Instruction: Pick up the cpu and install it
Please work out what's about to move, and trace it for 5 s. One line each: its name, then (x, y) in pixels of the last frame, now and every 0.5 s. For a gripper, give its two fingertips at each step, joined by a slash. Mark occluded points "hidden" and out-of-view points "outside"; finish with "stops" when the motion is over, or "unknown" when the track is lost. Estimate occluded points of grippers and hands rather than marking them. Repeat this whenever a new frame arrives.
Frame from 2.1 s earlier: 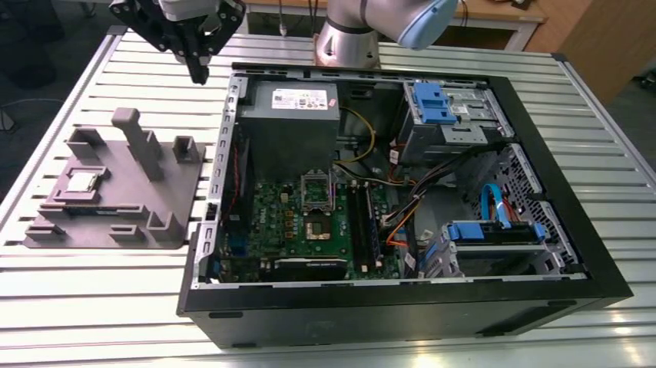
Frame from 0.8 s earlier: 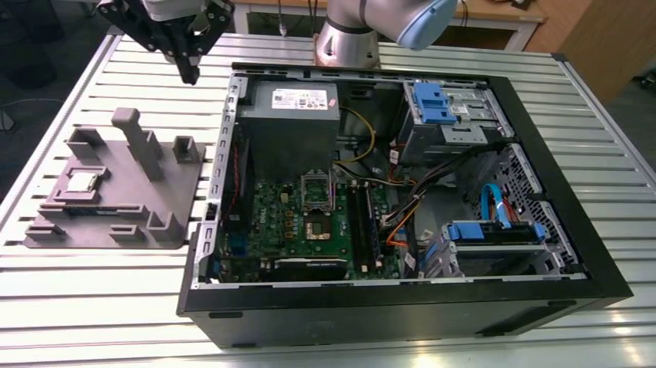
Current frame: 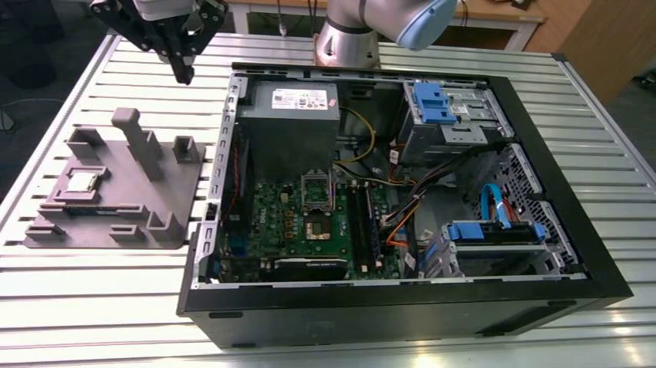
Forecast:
gripper: (190, 85)/(190, 85) (187, 85)/(187, 85) (184, 85)/(184, 85) (184, 85)/(184, 85) (184, 85)/(184, 85) (181, 85)/(181, 85) (175, 85)/(175, 85) (170, 85)/(170, 85) (164, 85)/(164, 85) (154, 85)/(153, 85) (144, 85)/(144, 85)

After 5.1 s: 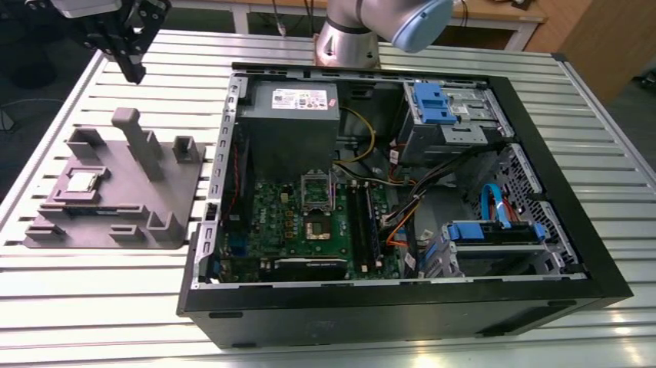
gripper: (143, 85)/(142, 85) (136, 85)/(136, 85) (133, 85)/(133, 85) (126, 85)/(126, 85) (108, 85)/(108, 85) (89, 86)/(89, 86) (70, 87)/(70, 86) (50, 87)/(50, 87) (33, 87)/(33, 87) stops

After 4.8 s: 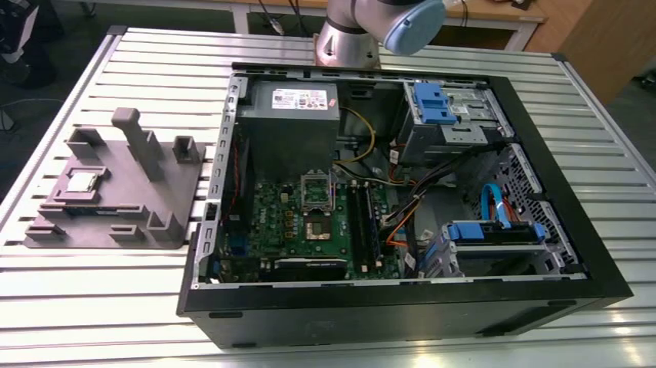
gripper: (30, 87)/(30, 87) (25, 87)/(25, 87) (25, 87)/(25, 87) (25, 87)/(25, 87) (27, 88)/(23, 87) (38, 88)/(11, 87) (44, 86)/(2, 85) (47, 86)/outside (46, 88)/outside (48, 93)/outside (50, 98)/(2, 97)

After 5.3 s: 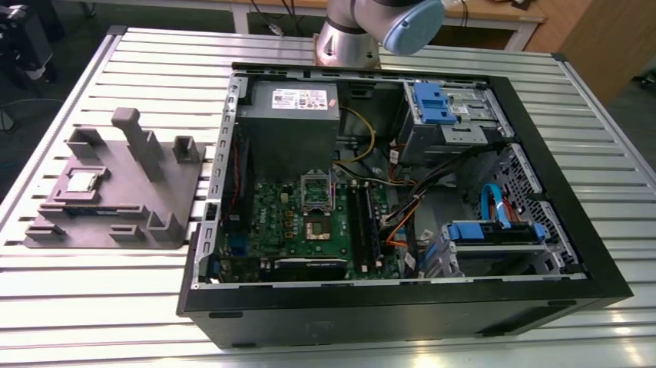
gripper: (51, 101)/(3, 99) (53, 105)/(7, 103) (55, 107)/(9, 105) (56, 108)/(10, 106) (57, 109)/(11, 107) (58, 111)/(12, 109) (59, 111)/(13, 110) (59, 112)/(13, 110) (60, 113)/(15, 111) (63, 118)/(19, 116) (65, 126)/(21, 125)

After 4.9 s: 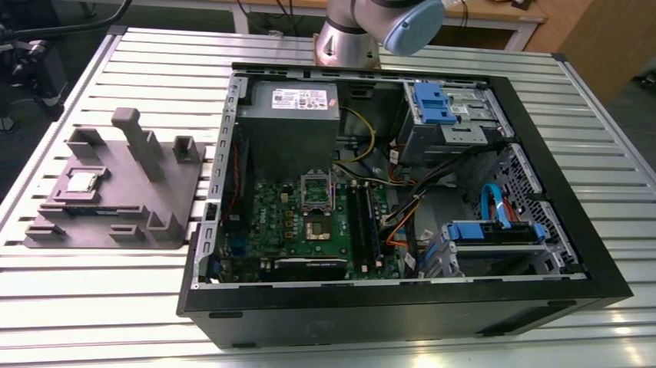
gripper: (65, 124)/(20, 123) (66, 132)/(22, 130) (67, 136)/(23, 134) (69, 140)/(25, 139) (71, 143)/(28, 141) (72, 144)/(29, 143) (75, 148)/(33, 146) (78, 152)/(37, 151) (80, 156)/(39, 155) stops

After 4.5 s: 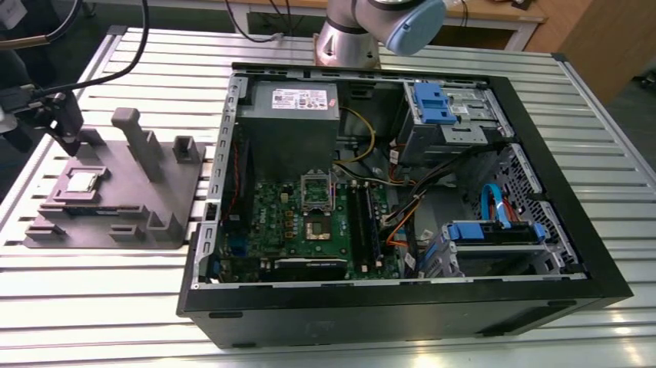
gripper: (81, 157)/(40, 156) (82, 158)/(41, 156) (82, 158)/(41, 156) (83, 160)/(43, 159) (85, 162)/(45, 161) (88, 167)/(48, 166) (91, 171)/(51, 170) (92, 172)/(52, 171) stops

